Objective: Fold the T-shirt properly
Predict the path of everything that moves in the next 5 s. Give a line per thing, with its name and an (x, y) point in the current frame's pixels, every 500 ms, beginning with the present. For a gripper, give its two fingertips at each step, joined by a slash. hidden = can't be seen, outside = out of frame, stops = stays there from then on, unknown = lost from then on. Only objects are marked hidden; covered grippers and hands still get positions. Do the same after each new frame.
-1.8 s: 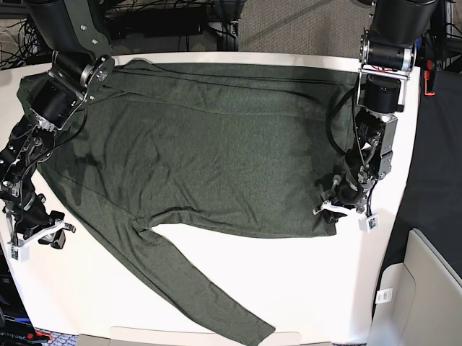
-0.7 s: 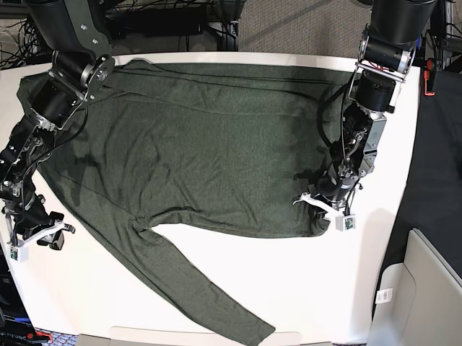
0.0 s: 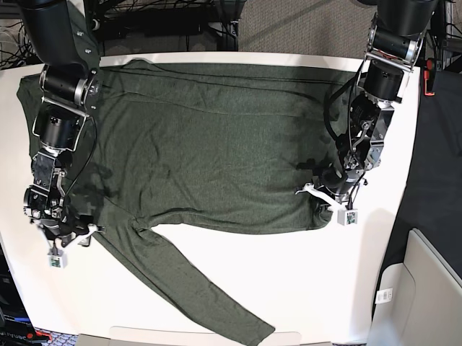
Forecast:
dark green long-sleeved T-shirt: (191, 158) (191, 158) (191, 158) (191, 158) (190, 157) (191, 156) (191, 156) (191, 156) (190, 153) (189, 151) (188, 146)
robot's left gripper: (316, 209)/(315, 209) (315, 209)/(314, 209) (315, 206)/(314, 206) (309, 214)/(308, 214) (328, 210)/(327, 211) (327, 206)/(326, 207) (327, 207)/(326, 207) (327, 206)/(326, 207) (327, 207)/(326, 207) (322, 210)/(321, 211) (337, 207)/(336, 208)
robot's right gripper: (90, 238)/(75, 236) (86, 221)/(67, 220) (86, 209)/(71, 208) (92, 204)/(90, 205) (65, 187)/(64, 187) (59, 207)/(43, 211) (78, 196)/(63, 202) (83, 199)/(73, 199) (65, 187)/(65, 187) (54, 169)/(53, 169) (53, 173)/(52, 173)

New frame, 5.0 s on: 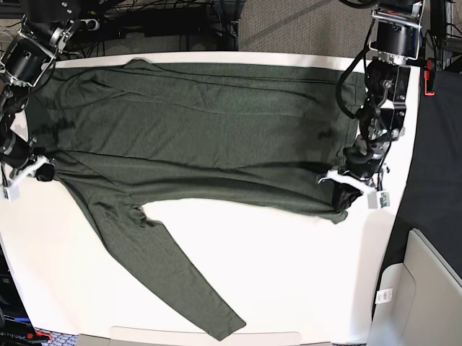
dark green long-sleeved T-shirt: (188, 146) (187, 141) (186, 138) stops
robot's left gripper: (337, 207)/(336, 208) (334, 194)/(333, 194) (348, 183)/(347, 183) (342, 163)/(340, 163) (348, 159)/(337, 161) (353, 178)/(338, 180) (358, 177)/(341, 180) (359, 169)/(343, 172) (360, 169)/(343, 173) (356, 169)/(340, 173) (355, 172)/(340, 175)
robot's right gripper: (53, 173)/(52, 173) (48, 160)/(47, 160) (33, 154)/(32, 154) (36, 150)/(35, 150) (35, 156)/(34, 156) (45, 184)/(44, 184) (69, 224)/(56, 218) (98, 229)/(82, 223) (110, 222)/(95, 216) (108, 214)/(100, 211) (121, 202)/(120, 202)

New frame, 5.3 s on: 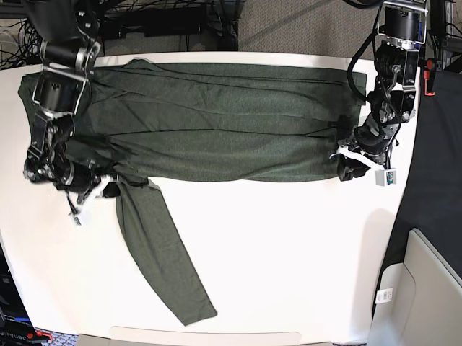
robot's left gripper: (353, 175)/(341, 177) (353, 175)/(341, 177) (346, 173)/(335, 175) (347, 173)/(336, 175) (348, 172)/(336, 175) (346, 172)/(335, 174) (346, 169)/(335, 171) stops
robot's right gripper: (120, 188)/(118, 188) (123, 178)/(122, 179) (169, 146)/(168, 147) (172, 114)/(170, 115) (142, 98)/(141, 100) (126, 97)/(112, 112) (23, 122)/(5, 128) (57, 132)/(45, 136) (45, 127)/(37, 128) (49, 123)/(41, 124) (53, 132)/(45, 131)

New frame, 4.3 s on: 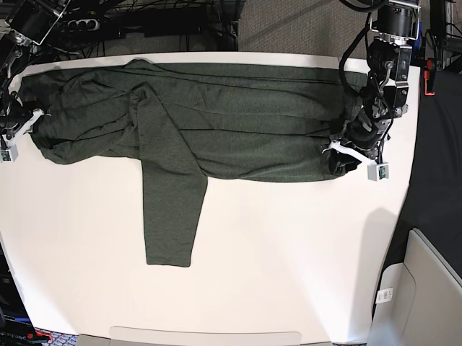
robot's left gripper: (344, 168)/(333, 171) (344, 168)/(333, 171) (344, 164)/(333, 167) (344, 162)/(332, 164) (343, 162)/(332, 165) (343, 166)/(332, 168) (353, 175)/(339, 178) (353, 171)/(339, 174) stops
robot's right gripper: (38, 125)/(29, 126) (58, 123)/(49, 123) (61, 140)/(53, 138) (56, 140)/(56, 140) (40, 122)/(40, 121) (92, 154)/(82, 155) (123, 214)/(110, 216) (158, 231)/(145, 235) (153, 235)/(140, 236) (159, 217)/(146, 218) (168, 213)/(164, 214)

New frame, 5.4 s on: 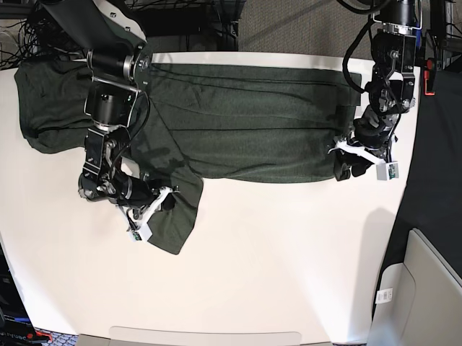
robot's left gripper: (352, 174)/(338, 176) (361, 175)/(347, 179) (361, 173)/(347, 176) (361, 173)/(347, 177) (374, 153)/(360, 157) (364, 136)/(347, 139) (363, 128)/(346, 131) (351, 123)/(335, 128) (331, 128)/(316, 133) (317, 133)/(302, 140) (313, 140)/(311, 141)
robot's right gripper: (173, 201)/(172, 201) (221, 186)/(219, 187) (287, 152)/(286, 153) (291, 146)/(279, 162) (216, 155)/(199, 173) (165, 137)/(146, 154) (132, 126)/(111, 140) (129, 123)/(109, 137) (129, 123)/(109, 137) (124, 121)/(103, 136) (78, 116)/(77, 116)

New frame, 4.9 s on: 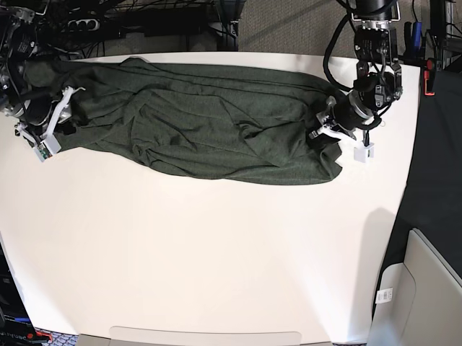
dark green long-sleeved T-shirt: (184, 118) (193, 121) (196, 123) (194, 125) (180, 125) (165, 124) (157, 123) stops
robot's left gripper: (313, 140)/(311, 141) (324, 140)/(322, 141) (333, 145)/(331, 146) (330, 168)/(328, 169) (288, 170)/(287, 170) (219, 153)/(217, 153) (186, 150)/(184, 151) (182, 150)/(175, 151) (241, 159)/(229, 162) (222, 133)/(210, 133) (222, 133)/(211, 134)
robot's right gripper: (85, 117)/(76, 123) (64, 100)/(64, 100) (91, 126)/(91, 126) (93, 108)/(93, 109) (88, 116)/(88, 117) (87, 119)/(86, 119) stops

